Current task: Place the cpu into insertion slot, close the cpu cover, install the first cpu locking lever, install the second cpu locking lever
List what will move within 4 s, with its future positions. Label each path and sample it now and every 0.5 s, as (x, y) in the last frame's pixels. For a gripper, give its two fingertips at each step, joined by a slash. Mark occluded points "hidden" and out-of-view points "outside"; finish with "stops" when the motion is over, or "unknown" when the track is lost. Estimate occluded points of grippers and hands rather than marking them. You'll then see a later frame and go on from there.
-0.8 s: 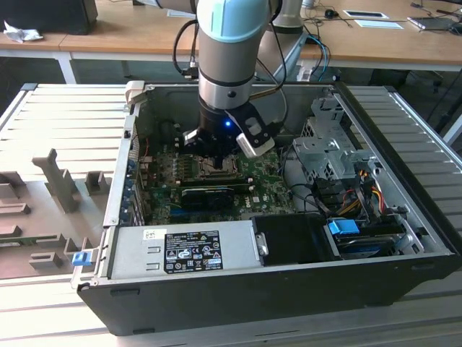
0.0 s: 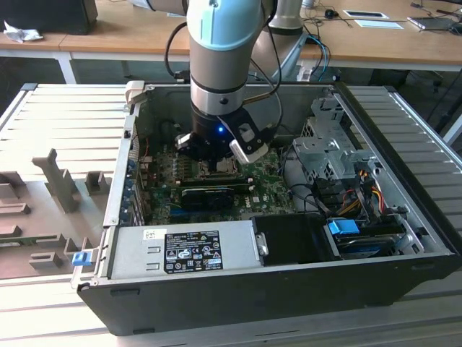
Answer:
gripper: (213, 174)/(213, 174) (212, 175)/(212, 175) (209, 180)/(209, 180) (205, 179)/(205, 180) (203, 180)/(203, 180) stops

